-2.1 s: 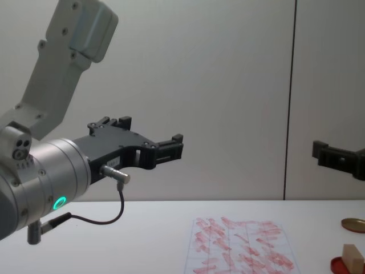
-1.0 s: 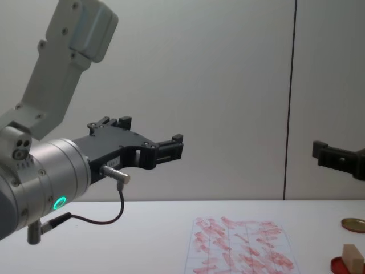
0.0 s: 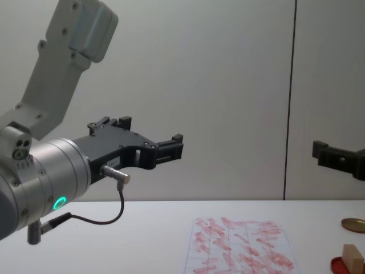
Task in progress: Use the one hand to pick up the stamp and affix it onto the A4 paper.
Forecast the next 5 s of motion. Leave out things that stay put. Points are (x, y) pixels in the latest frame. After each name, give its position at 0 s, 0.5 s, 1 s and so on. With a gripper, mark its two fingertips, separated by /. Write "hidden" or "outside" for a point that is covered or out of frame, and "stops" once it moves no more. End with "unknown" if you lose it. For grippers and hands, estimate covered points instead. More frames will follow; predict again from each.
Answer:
robot's right gripper: (311, 150)/(363, 141) (311, 150)/(363, 141) (311, 150)/(362, 142) (320, 167)/outside (340, 190)/outside (342, 208)/outside (334, 226)/outside (326, 242)/outside (327, 251)/(361, 255) (344, 258)/(358, 259) (356, 266)/outside

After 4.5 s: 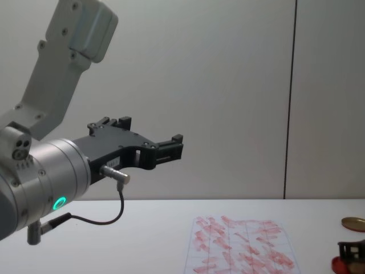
wooden block stamp: (354, 259) (356, 258) (359, 257) (358, 246) (340, 205) (302, 214) (272, 243) (263, 254) (254, 266) (250, 273) (251, 273)
round red ink pad: (349, 267) (351, 266) (354, 266) (356, 266) (355, 266) (354, 267) (354, 267) (353, 268) (352, 269) (352, 271) (353, 273)
robot's right gripper: (344, 258)/(358, 259) (356, 266)/outside (357, 273)/outside (353, 248)/(364, 249) (332, 197)/(343, 197) (291, 211)/(302, 211) (259, 244)/(270, 244) (246, 271)/(256, 270) outside outside outside

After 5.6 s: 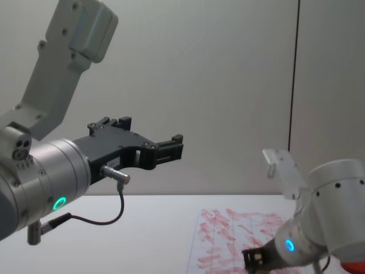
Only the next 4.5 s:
wooden block stamp: (258, 266) (261, 197) (296, 164) (340, 183) (353, 203) (358, 224) (360, 240) (359, 251) (358, 256) (358, 256)
robot's right gripper: (249, 268)/(259, 267) (250, 198)/(259, 199) (285, 164)/(295, 165) (330, 181)/(341, 182) (347, 208)/(357, 209) (349, 226)/(360, 227) (353, 243)/(364, 245) (346, 250)/(364, 252) (331, 229)/outside (331, 192)/outside

